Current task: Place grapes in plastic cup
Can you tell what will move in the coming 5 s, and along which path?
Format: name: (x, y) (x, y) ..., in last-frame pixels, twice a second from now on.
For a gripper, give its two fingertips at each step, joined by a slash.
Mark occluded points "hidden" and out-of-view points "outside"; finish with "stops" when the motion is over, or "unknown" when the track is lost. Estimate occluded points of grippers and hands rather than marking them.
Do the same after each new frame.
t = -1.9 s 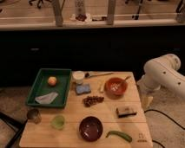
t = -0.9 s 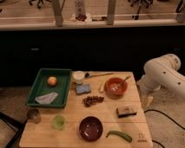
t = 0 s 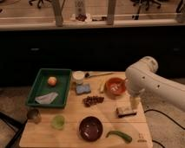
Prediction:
robot's right gripper: (134, 109)/(127, 88) (124, 109)/(116, 89) (119, 108)/(110, 90) (115, 107)/(105, 90) (112, 107)/(102, 90) (110, 107)/(99, 91) (107, 106)/(96, 91) (104, 106)/(94, 92) (103, 107)/(93, 93) (102, 108)/(92, 94) (102, 109)/(92, 96)

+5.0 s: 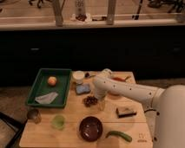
bunch of red grapes: (93, 101) (92, 102) (92, 104) (91, 104) (87, 106) (84, 107) (79, 109) (74, 113) (70, 115) (66, 116) (63, 117)
green plastic cup: (58, 122) (58, 122) (58, 122) (58, 122) (58, 122) (58, 122) (58, 122) (58, 122) (58, 122) (57, 123) (55, 123)
robot's right gripper: (102, 109)/(92, 96) (99, 106)/(95, 101) (97, 103)/(97, 102) (98, 102)/(97, 101) (96, 101)/(95, 100) (92, 103)/(91, 102) (84, 107)/(83, 106) (78, 110)/(77, 110) (72, 112)/(71, 112) (67, 114)/(65, 113) (63, 114)/(62, 114)

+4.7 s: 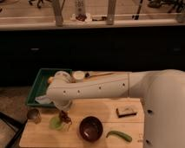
bunch of red grapes: (65, 117) (61, 117) (58, 116) (57, 116) (56, 115) (55, 114) (53, 113) (52, 114) (51, 115) (52, 118) (53, 120)
green plastic cup: (56, 123) (54, 124) (51, 124) (50, 124) (49, 124) (49, 125) (51, 123) stops
robot's right gripper: (66, 114)/(64, 113) (61, 115)/(60, 114) (59, 114)/(58, 114) (58, 114)/(57, 113) (58, 113)/(56, 113) (56, 112)/(55, 111) (55, 110)/(54, 110) (53, 110)/(52, 110) (58, 113)/(46, 111) (63, 114)/(41, 111) (63, 117)/(40, 113)

